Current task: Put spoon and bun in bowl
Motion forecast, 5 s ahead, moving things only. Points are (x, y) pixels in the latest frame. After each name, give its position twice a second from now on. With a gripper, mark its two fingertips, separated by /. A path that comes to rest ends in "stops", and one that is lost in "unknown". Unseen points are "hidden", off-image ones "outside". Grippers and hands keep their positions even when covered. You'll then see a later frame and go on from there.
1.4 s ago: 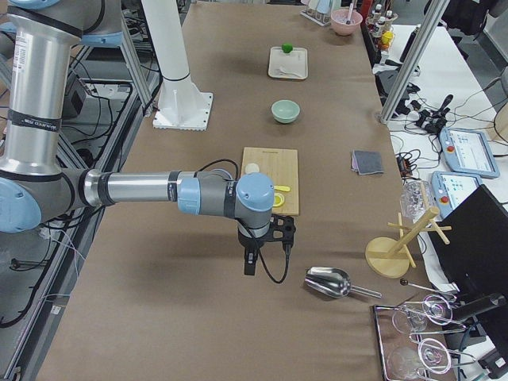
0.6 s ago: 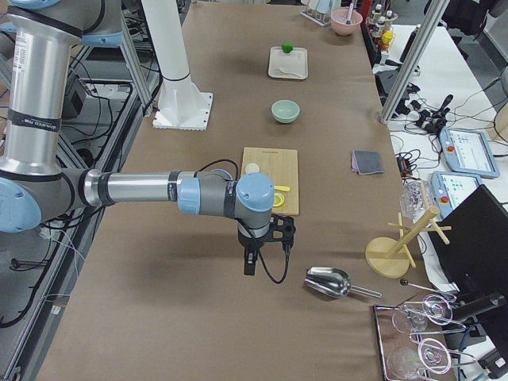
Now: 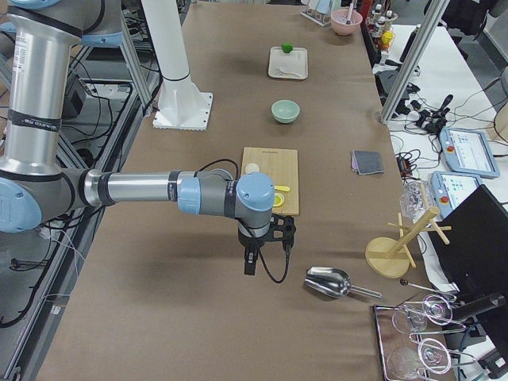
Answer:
robot's left gripper: outside outside outside outside (307, 20)/(299, 25) (304, 46)/(296, 51) (300, 59)/(293, 66) (300, 61)/(293, 68) (300, 64)/(294, 71) (299, 67)/(293, 74) (297, 70)/(293, 74)
robot's right gripper: (253, 242)/(250, 270) (254, 241)/(251, 269) (254, 240)/(252, 268) (263, 228)/(264, 256) (268, 208)/(270, 235) (269, 196)/(272, 224) (269, 188)/(272, 215) (269, 180)/(272, 204) (265, 168)/(268, 191) (263, 162)/(268, 184) (261, 156)/(265, 177)

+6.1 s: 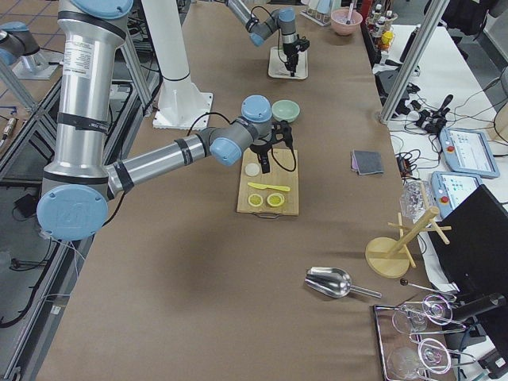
white spoon: (289, 72) (292, 67) (295, 61) (297, 58) (294, 70) (290, 82) (288, 92) (291, 99) (295, 102) (293, 107) (291, 112)
white round bun: (252, 169) (252, 169) (252, 169) (252, 169) (252, 168) (252, 168) (253, 156) (256, 139) (259, 133) (263, 123) (267, 114)
robot's left gripper: (294, 74)/(292, 76) (297, 64)/(296, 65) (302, 52)/(301, 53) (300, 61)/(300, 62) (295, 76)/(295, 76) (295, 88)/(294, 88) (294, 93)/(293, 94) (296, 103)/(296, 104) (300, 104)/(300, 105) (302, 97)/(301, 101) (306, 73)/(304, 77)
robot's right gripper: (259, 149)/(265, 170) (261, 144)/(264, 164) (256, 142)/(256, 160) (255, 153)/(255, 170) (257, 162)/(256, 174) (256, 165)/(256, 172) (257, 159)/(256, 161) (262, 134)/(262, 135) (263, 131)/(263, 132) (264, 128)/(264, 129) (271, 113)/(271, 114)

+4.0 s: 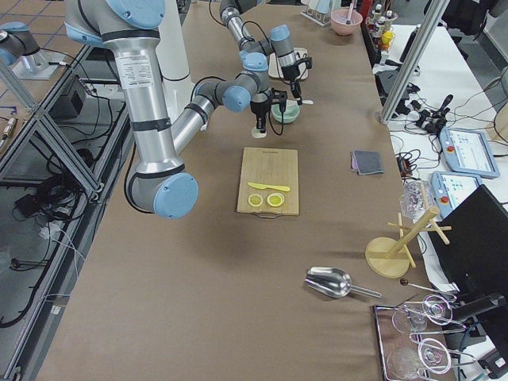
white spoon: (295, 102) (293, 107) (291, 112) (291, 112) (292, 112) (293, 112) hidden hidden hidden hidden (294, 112)
white round bun: (259, 133) (263, 123) (267, 113) (278, 102) (283, 103) (283, 112) hidden hidden hidden hidden (283, 113)
robot's left gripper: (301, 104)/(300, 105) (302, 97)/(301, 101) (306, 70)/(305, 75) (313, 24)/(307, 30) (315, 5)/(309, 12) (314, 6)/(309, 12) (314, 4)/(309, 11) outside/(303, 4) outside outside outside
robot's right gripper: (263, 131)/(263, 132) (264, 128)/(264, 129) (272, 112)/(272, 113) (285, 95)/(285, 96) (288, 98)/(288, 99) (288, 92)/(288, 101) (291, 93)/(291, 109) (303, 136)/(305, 152) (311, 190)/(318, 212) (285, 243)/(286, 272) (261, 240)/(259, 270)

